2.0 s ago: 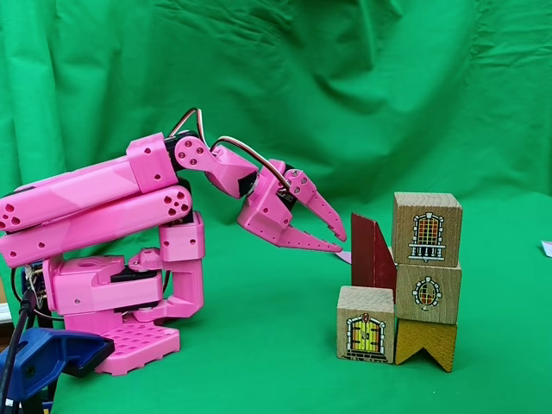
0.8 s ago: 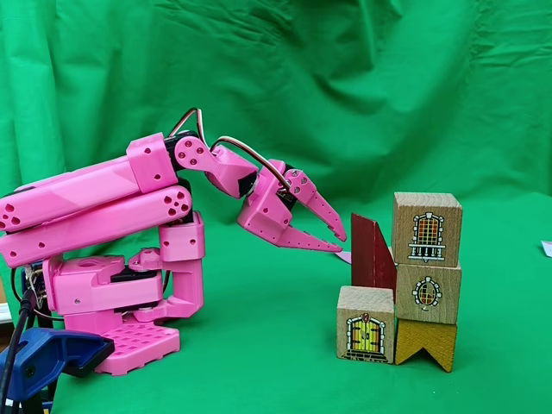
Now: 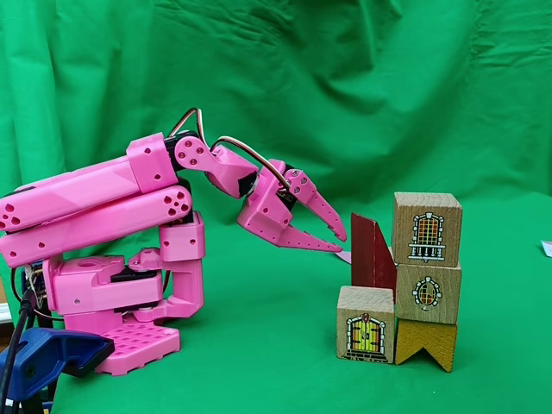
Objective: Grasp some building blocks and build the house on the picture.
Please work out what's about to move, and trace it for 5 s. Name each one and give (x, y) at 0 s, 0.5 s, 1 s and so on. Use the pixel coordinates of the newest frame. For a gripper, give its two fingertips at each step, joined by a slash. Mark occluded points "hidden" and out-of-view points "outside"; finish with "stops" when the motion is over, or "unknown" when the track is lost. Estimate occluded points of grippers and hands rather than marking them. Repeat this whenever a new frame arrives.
pink robot gripper: (342, 249)/(345, 240) (341, 252)/(344, 242) (348, 211)/(351, 201) (355, 168)/(356, 158) (379, 114)/(380, 103) (440, 100)/(442, 88) (484, 96)/(488, 84) (462, 130)/(470, 117) (443, 157)/(454, 146) (426, 173)/(438, 165) (412, 171)/(425, 162)

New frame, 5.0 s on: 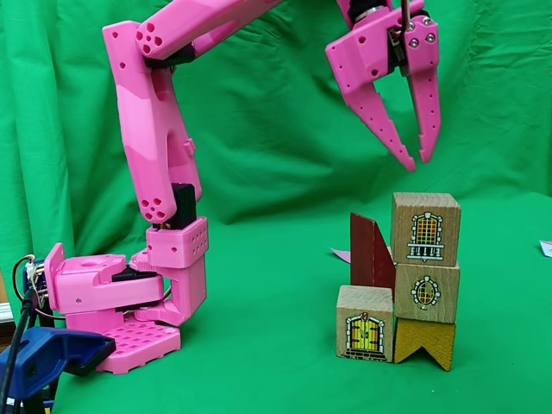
pink robot gripper: (412, 171)/(425, 162) (425, 173)/(438, 165) (435, 177)/(463, 166) (406, 185)/(464, 171) (395, 191)/(479, 168) (395, 201)/(490, 177) (396, 199)/(489, 174) (395, 189)/(487, 160) (373, 197)/(459, 177) (373, 206)/(459, 191) (373, 213)/(460, 199)

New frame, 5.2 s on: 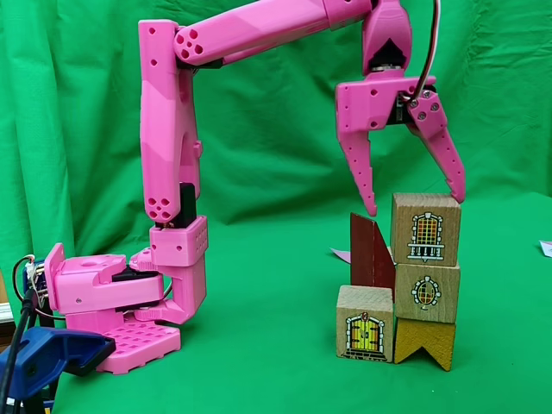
wooden cube with balcony window: (427, 229) (427, 229) (427, 229) (425, 229) (423, 228) (423, 228) (423, 228) (423, 228) (423, 226) (421, 216) (412, 198)
pink robot gripper: (373, 216)/(461, 202) (386, 224)/(474, 211) (385, 230)/(471, 219) (385, 232)/(464, 223) (386, 231)/(458, 224) (386, 231)/(458, 224) (386, 231)/(458, 224) (386, 231)/(457, 224) (386, 230)/(457, 223) (384, 221)/(456, 212) (374, 204)/(447, 191)

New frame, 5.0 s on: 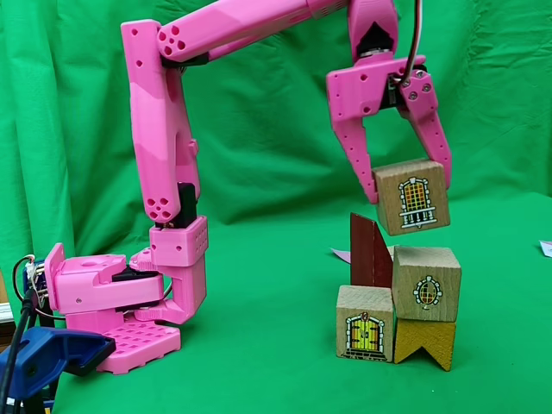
wooden cube with balcony window: (411, 197) (383, 208) (365, 219) (364, 228) (363, 238) (374, 241) (381, 241) (377, 245) (371, 250) (364, 255) (361, 252)
wooden cube with oval window: (427, 285) (427, 285) (427, 285) (427, 285) (427, 285) (434, 284) (438, 283) stops
pink robot gripper: (373, 203)/(446, 190) (347, 212)/(417, 204) (330, 221)/(399, 217) (329, 229)/(397, 228) (328, 237)/(396, 239) (339, 241)/(408, 240) (347, 242)/(416, 239) (343, 245)/(412, 243) (336, 249)/(405, 249) (329, 254)/(398, 255) (326, 250)/(395, 251)

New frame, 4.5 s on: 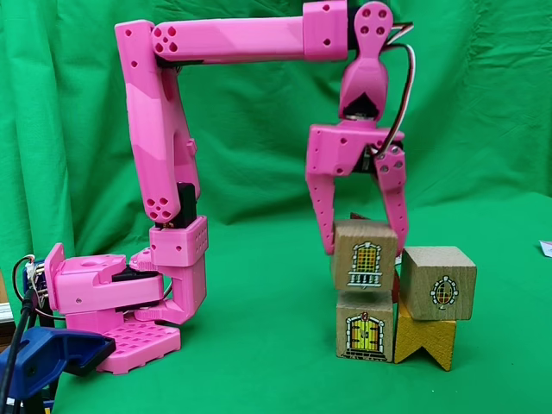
wooden cube with balcony window: (364, 255) (361, 252) (363, 246) (368, 244) (368, 245) (368, 245) (368, 268) (368, 274) stops
pink robot gripper: (329, 254)/(398, 255) (326, 250)/(395, 251) (329, 246)/(398, 245) (333, 245)/(402, 242) (333, 246)/(402, 243) (333, 246)/(402, 243) (334, 246)/(425, 232) (345, 239)/(445, 217) (386, 216)/(492, 175) (426, 223)/(507, 190) (464, 239)/(512, 221)

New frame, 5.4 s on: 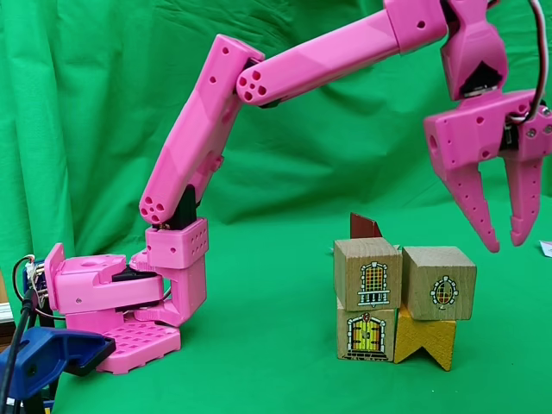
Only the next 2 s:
pink robot gripper: (495, 252)/(517, 245) (514, 265)/(529, 259) (526, 266)/(539, 259) (500, 268)/(513, 262) (476, 283)/(489, 279)

